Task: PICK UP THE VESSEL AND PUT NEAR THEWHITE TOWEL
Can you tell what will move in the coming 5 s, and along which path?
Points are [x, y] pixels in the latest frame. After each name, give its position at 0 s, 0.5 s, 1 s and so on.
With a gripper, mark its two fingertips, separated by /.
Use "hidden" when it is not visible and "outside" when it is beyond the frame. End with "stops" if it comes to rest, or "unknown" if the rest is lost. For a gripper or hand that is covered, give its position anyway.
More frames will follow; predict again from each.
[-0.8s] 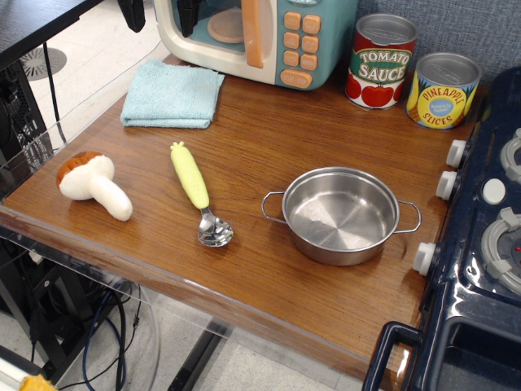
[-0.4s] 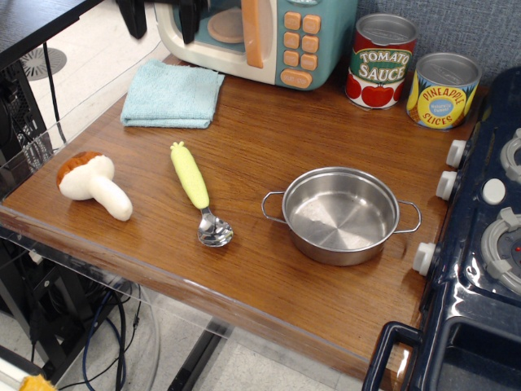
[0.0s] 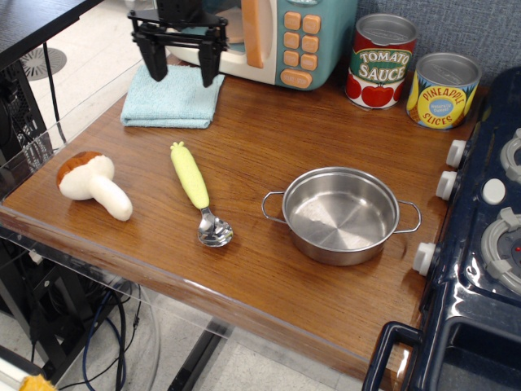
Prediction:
stainless steel pot: [341, 216] [341, 216] [341, 216] [341, 216] [342, 220] [341, 223] [319, 171] [293, 111] [277, 102] [274, 112] [274, 119]
black robot gripper: [159, 80]/[208, 86] [197, 110]/[243, 124] [236, 141]/[279, 163] [274, 171]/[314, 202] [288, 184]/[314, 204] [293, 190]/[304, 198] [269, 143]/[280, 150] [241, 91]/[252, 95] [229, 85]/[239, 88] [228, 97]/[238, 101] [226, 108]/[239, 112]

